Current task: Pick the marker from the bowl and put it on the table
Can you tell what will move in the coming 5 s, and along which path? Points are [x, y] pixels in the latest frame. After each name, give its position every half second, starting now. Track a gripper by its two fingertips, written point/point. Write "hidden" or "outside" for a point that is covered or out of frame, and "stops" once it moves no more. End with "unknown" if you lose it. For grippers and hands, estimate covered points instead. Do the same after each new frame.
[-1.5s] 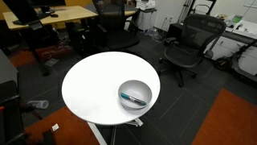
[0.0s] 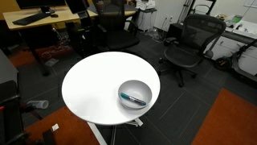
teal marker: [133, 99] [133, 99] [133, 99] [133, 99] [133, 99] [133, 99] [133, 99] [133, 99] [134, 98] [136, 97] [141, 80]
gripper: [90, 24]/[86, 7] [117, 48]/[118, 31] [127, 68]/[131, 51] [130, 81]/[136, 65] [133, 92]/[139, 77] [135, 99]/[141, 84] [133, 105]/[139, 91] [135, 106]/[139, 94] [137, 102]/[138, 98] [139, 101]/[140, 98] [147, 83]/[147, 80]

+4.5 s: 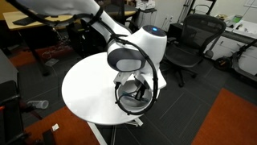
teal marker: [136, 97] [142, 79] [137, 58] [126, 47] [117, 48] [115, 59] [114, 67] [115, 71] [116, 73] stops
gripper: [139, 100]/[140, 98] [147, 82]/[147, 79] [144, 57]/[143, 55] [131, 45]/[130, 43] [120, 47]/[119, 46] [118, 59]/[116, 57] [119, 66]/[117, 65] [121, 68]/[117, 65] [126, 62]/[118, 55] [129, 50]/[120, 44] [124, 39]/[114, 33]

